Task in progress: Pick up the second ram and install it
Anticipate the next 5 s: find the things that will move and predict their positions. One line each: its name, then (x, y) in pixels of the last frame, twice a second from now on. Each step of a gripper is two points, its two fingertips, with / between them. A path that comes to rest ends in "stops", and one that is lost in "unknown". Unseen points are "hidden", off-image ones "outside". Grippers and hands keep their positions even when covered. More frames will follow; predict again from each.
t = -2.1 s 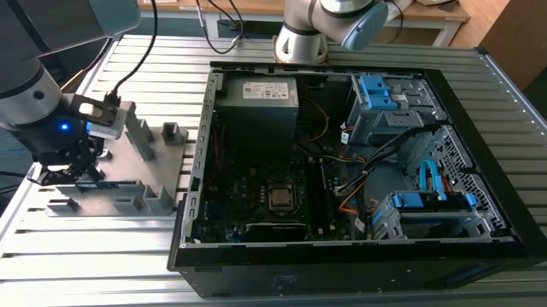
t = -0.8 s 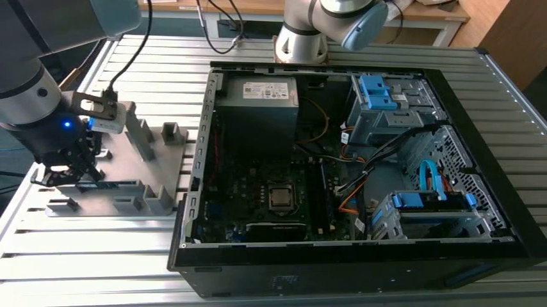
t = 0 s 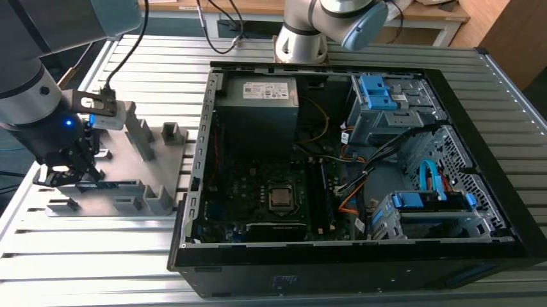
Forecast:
gripper: (92, 178)/(92, 178) (92, 179)/(92, 179) (92, 179)/(92, 179) (92, 179)/(92, 179) (92, 179)/(92, 179) (92, 178)/(91, 180) (93, 176)/(90, 183) (96, 178)/(94, 185) (98, 180)/(96, 187) stops

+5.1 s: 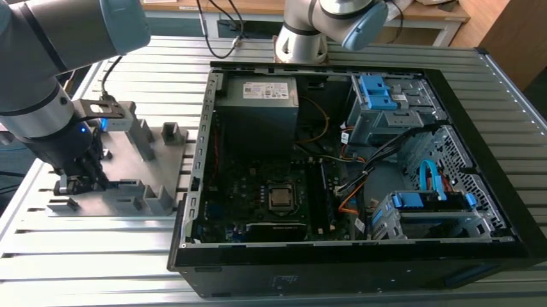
RAM stick: (99, 185) (100, 185) (100, 185) (100, 185) (99, 184) (97, 183) (95, 180) (93, 178) (91, 175) (89, 173) (87, 170)
gripper: (100, 183)/(98, 189) (100, 185)/(99, 187) (100, 185)/(99, 187) (100, 185)/(99, 186) (100, 184)/(99, 186) (98, 182)/(97, 184) (95, 178)/(94, 180) (93, 176)/(92, 178) (91, 174)/(91, 176) (89, 172)/(89, 174) (87, 169)/(86, 171)

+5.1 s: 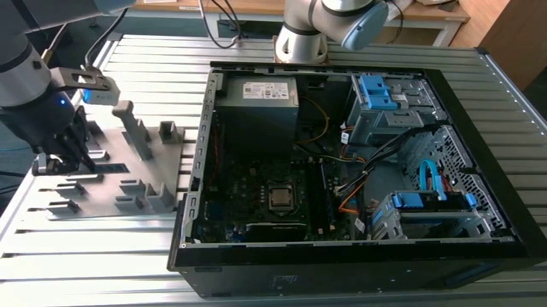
RAM stick: (86, 170) (84, 166) (82, 163) (80, 160) (76, 157) (73, 154) (70, 150) (67, 147) (63, 144) (60, 140) (57, 136)
gripper: (87, 168)/(86, 170) (84, 166)/(84, 168) (82, 162)/(81, 164) (79, 159)/(78, 161) (76, 156)/(75, 158) (73, 152)/(72, 154) (70, 149)/(69, 151) (67, 145)/(67, 147) (65, 142)/(64, 144) (61, 138)/(61, 140) (58, 134)/(58, 136)

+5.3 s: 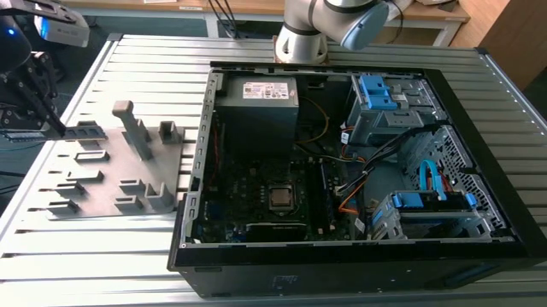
RAM stick: (55, 134) (51, 130) (47, 126) (43, 122) (39, 116) (34, 109) (32, 104) (39, 105) (47, 105) (55, 105) (63, 106)
gripper: (57, 132)/(56, 134) (53, 128)/(52, 130) (50, 124)/(49, 126) (46, 119)/(45, 121) (42, 114)/(41, 116) (36, 107)/(35, 109) (32, 102)/(31, 104) (32, 102)/(31, 104) (33, 102)/(32, 104) (47, 102)/(46, 104) (67, 103)/(66, 105)

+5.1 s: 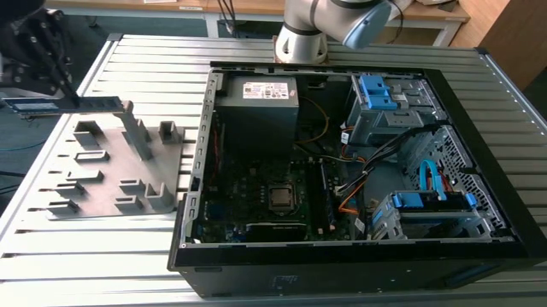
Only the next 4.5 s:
RAM stick: (65, 106) (84, 106) (103, 106) (122, 107) (140, 107) (158, 108) (176, 108) (194, 108) (212, 109) (226, 109)
gripper: (71, 103)/(70, 105) (89, 104)/(88, 106) (108, 104)/(107, 106) (126, 105)/(126, 107) (144, 105)/(144, 107) (162, 106)/(162, 108) (180, 106)/(180, 108) (198, 107)/(198, 109) (215, 107)/(215, 109) (233, 107)/(233, 109)

